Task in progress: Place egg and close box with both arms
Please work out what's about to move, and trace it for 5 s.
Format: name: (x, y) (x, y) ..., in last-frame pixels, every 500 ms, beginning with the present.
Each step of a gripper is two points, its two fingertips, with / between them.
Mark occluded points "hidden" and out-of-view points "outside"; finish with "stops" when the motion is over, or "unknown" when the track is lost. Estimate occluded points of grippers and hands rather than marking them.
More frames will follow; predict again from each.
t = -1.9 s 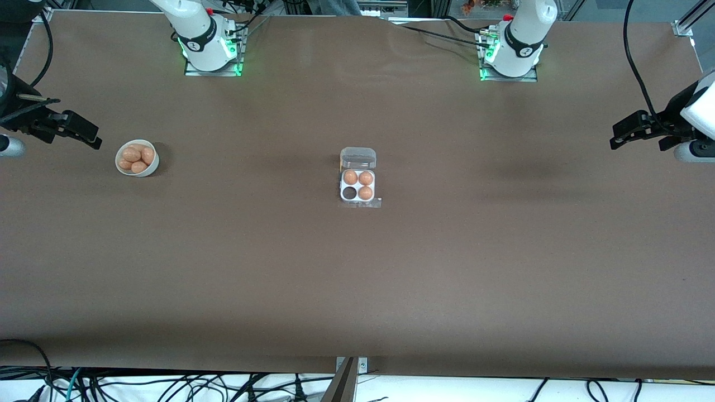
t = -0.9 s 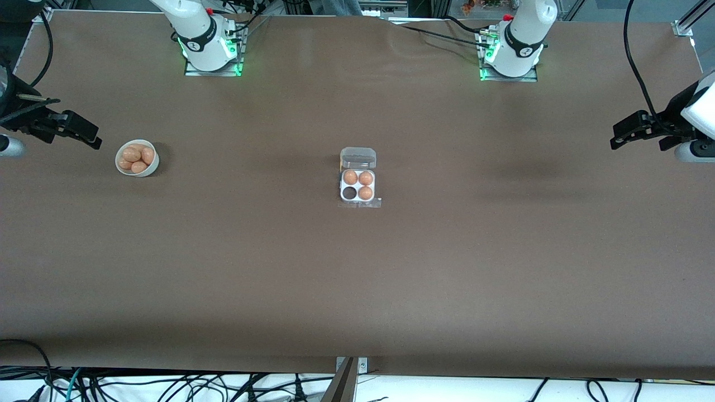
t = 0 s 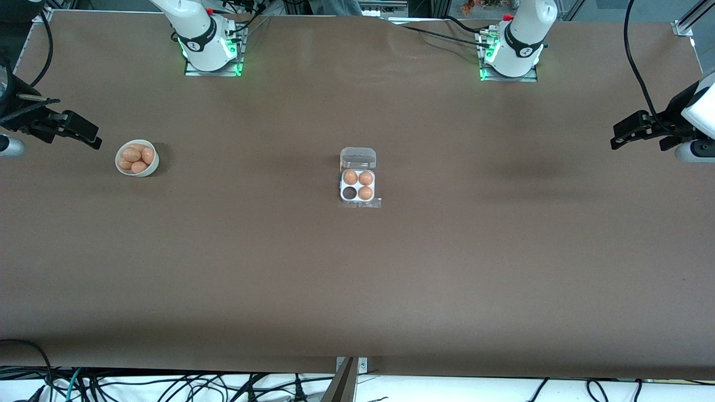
robot's right gripper: (54, 139)/(97, 145) (54, 139)/(97, 145) (54, 139)/(97, 145) (65, 144)/(108, 146) (78, 158)/(116, 161) (103, 159)/(134, 164) (113, 157)/(142, 161) (110, 155)/(139, 157) (115, 155)/(139, 156) (119, 155)/(138, 156) (124, 155)/(138, 156)

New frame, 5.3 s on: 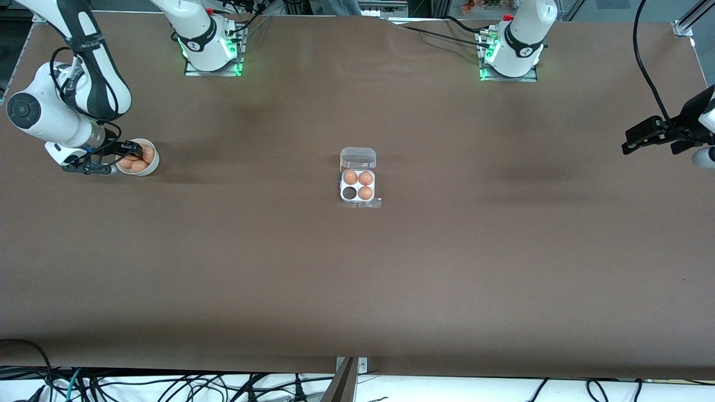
brown egg: (132, 154) (131, 156) (128, 160) hidden hidden hidden (349, 192) stops
robot's right gripper: (125, 154)/(139, 155) (121, 156)/(136, 156) (113, 162)/(129, 163) (167, 174)/(184, 177) (252, 179)/(268, 185) (314, 188)/(329, 195) (336, 185)/(350, 191) (344, 186)/(358, 191) (345, 187)/(359, 193) (345, 187)/(359, 193) (339, 186)/(364, 196)

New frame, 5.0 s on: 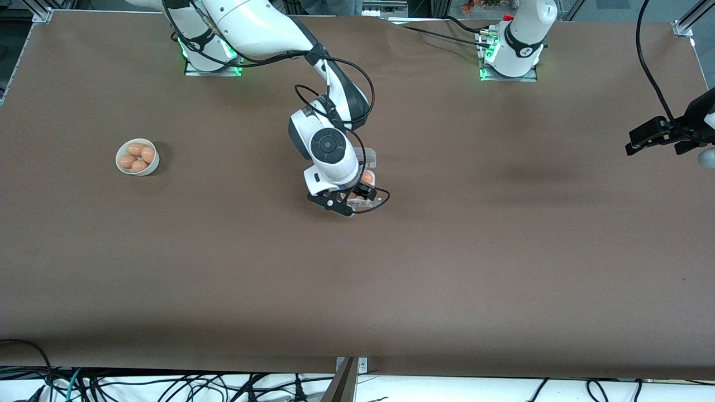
robot's left gripper: (629, 151)/(675, 149) (632, 151)/(677, 149) (632, 151)/(678, 150) (631, 152)/(676, 150) (617, 151)/(663, 151) (553, 135)/(580, 139) (483, 116)/(485, 117) (424, 105)/(425, 105) (393, 105)/(393, 105) (366, 119)/(366, 119) (360, 126)/(360, 126)
robot's right gripper: (338, 186)/(364, 197) (323, 203)/(350, 216) (284, 216)/(313, 228) (238, 220)/(270, 230) (157, 209)/(193, 214) (84, 166)/(125, 171) (54, 145)/(97, 149) stops

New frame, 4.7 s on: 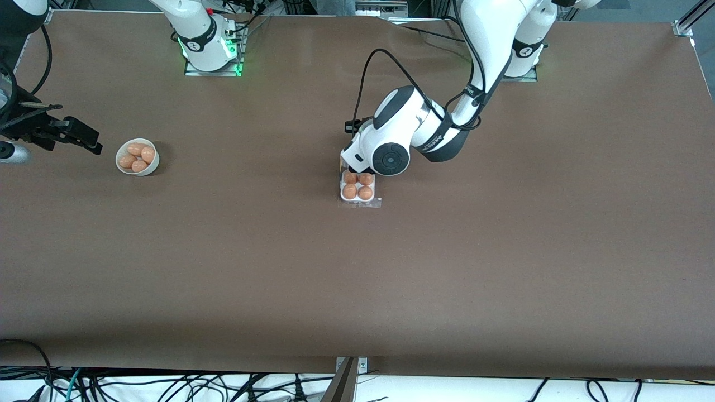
robot's left gripper: (363, 121)/(364, 121) (359, 130)/(359, 130) (357, 138)/(357, 138) (358, 148)/(358, 148) (360, 162)/(360, 162) (392, 202)/(404, 200) (461, 227)/(497, 219) (520, 233)/(561, 225) (600, 222)/(645, 217) (602, 189)/(646, 186) (598, 180)/(641, 178)

